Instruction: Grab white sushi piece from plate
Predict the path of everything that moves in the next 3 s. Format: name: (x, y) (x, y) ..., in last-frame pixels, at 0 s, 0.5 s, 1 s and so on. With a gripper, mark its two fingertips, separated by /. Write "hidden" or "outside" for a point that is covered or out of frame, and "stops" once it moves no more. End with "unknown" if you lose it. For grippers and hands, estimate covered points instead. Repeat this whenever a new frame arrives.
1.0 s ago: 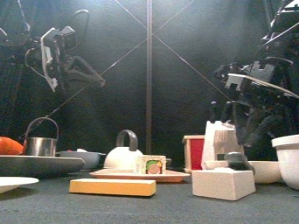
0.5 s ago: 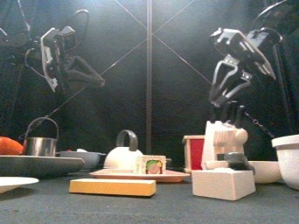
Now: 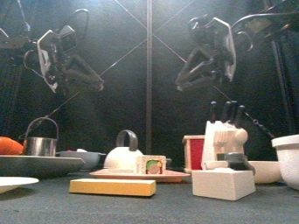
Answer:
white sushi piece with red center: (143, 165) (143, 165) (143, 165) (143, 165) (143, 165) (143, 160) (143, 151)
left gripper: (101, 89)/(103, 82) (99, 88)/(99, 79) (98, 79)/(98, 70) (98, 76)/(97, 67) (98, 76)/(97, 67) (97, 77)/(97, 68) (97, 78)/(97, 69)
right gripper: (180, 90)/(177, 83) (149, 114)/(147, 109) (147, 132)/(142, 128) (145, 146)/(140, 142) (144, 157)/(139, 152) (143, 157)/(139, 152) (142, 149)/(140, 145)

